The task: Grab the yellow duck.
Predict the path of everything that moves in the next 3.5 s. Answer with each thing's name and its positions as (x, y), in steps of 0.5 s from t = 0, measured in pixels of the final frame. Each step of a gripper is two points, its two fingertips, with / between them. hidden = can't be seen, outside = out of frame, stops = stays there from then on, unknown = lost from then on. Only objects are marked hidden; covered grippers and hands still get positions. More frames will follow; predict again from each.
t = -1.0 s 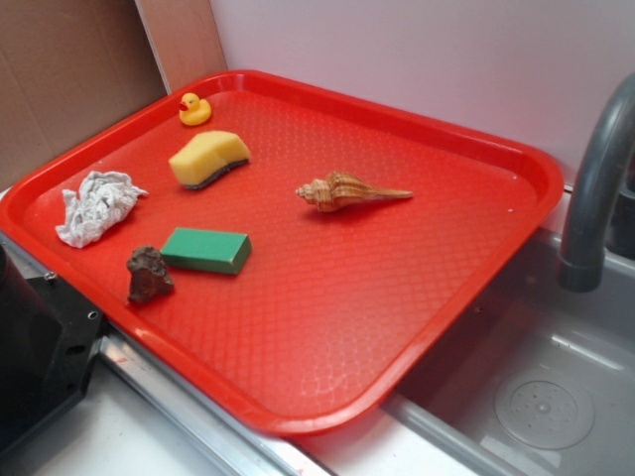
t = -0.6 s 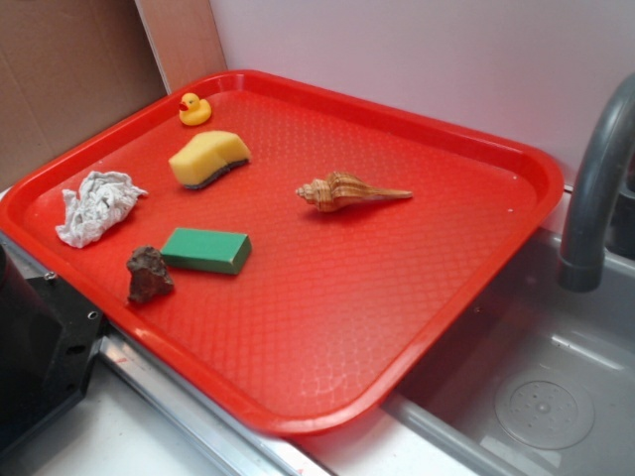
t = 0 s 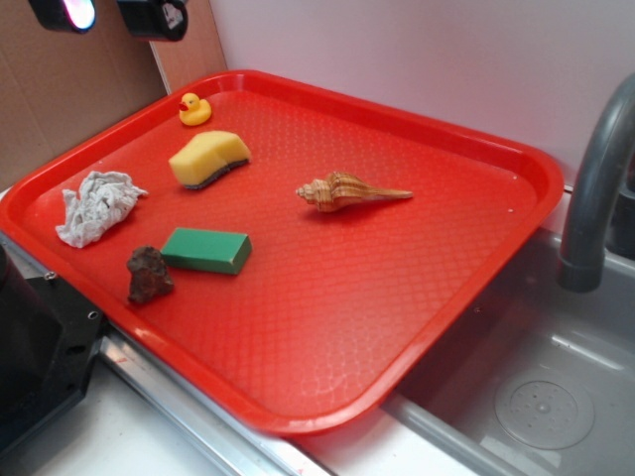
yellow rubber duck: (195, 110) (195, 110) (195, 110) (195, 110) (195, 110) (188, 95) (175, 71) (165, 52)
robot's right gripper: (86, 30)/(159, 36) (86, 30)/(160, 35) (130, 83)/(202, 76) (162, 94)/(225, 80) (155, 104)/(215, 91) (167, 110)/(210, 99) (168, 92)/(201, 86) (153, 46)/(192, 44)

